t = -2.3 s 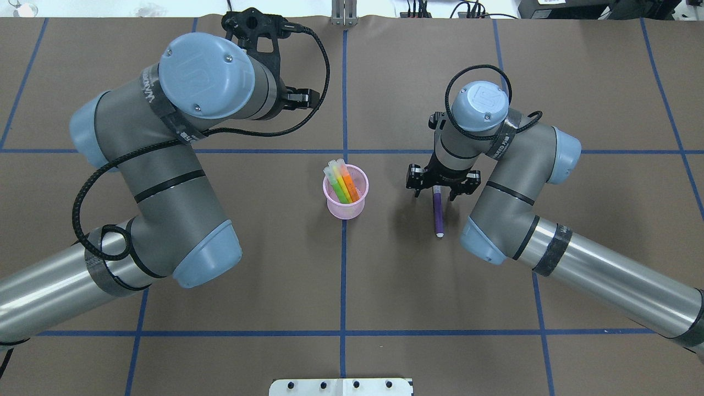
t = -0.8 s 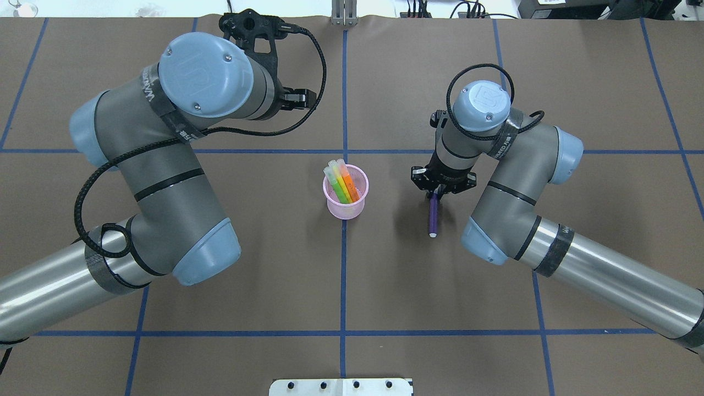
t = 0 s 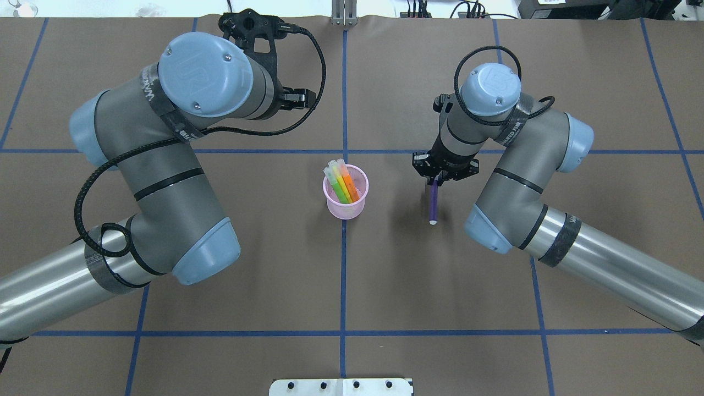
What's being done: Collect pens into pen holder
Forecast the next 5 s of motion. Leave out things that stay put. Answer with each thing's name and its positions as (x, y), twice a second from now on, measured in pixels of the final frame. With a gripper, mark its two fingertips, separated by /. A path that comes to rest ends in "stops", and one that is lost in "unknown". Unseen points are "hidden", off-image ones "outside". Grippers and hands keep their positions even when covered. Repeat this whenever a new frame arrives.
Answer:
purple pen: (435, 196) (426, 171) (403, 140) (377, 125) (358, 127) hidden hidden hidden hidden hidden (356, 186)
robot's left gripper: (251, 99)/(299, 103) (212, 88)/(260, 94) (123, 66)/(170, 77) (81, 60)/(127, 71) (74, 61)/(121, 72) (73, 62)/(119, 73) (73, 62)/(120, 73) (73, 63)/(119, 74) (59, 51)/(106, 63) outside/(27, 41) outside
robot's right gripper: (428, 183)/(436, 183) (422, 159)/(430, 160) (398, 120)/(406, 121) (370, 89)/(379, 90) (350, 112)/(359, 112) (351, 138)/(360, 137) (348, 154)/(356, 153) (335, 156)/(368, 152) (321, 145)/(368, 140) (401, 111)/(451, 104) (557, 94)/(603, 80)

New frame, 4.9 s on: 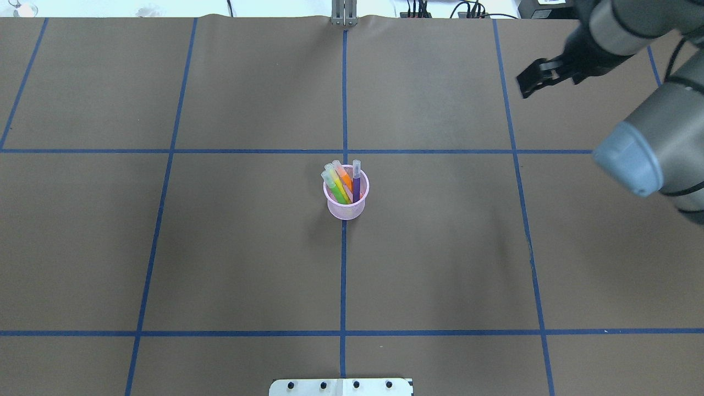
robot's right gripper: (518, 95)/(566, 83) (639, 116)/(685, 101) (673, 122)/outside (699, 122)/outside outside outside outside outside stops

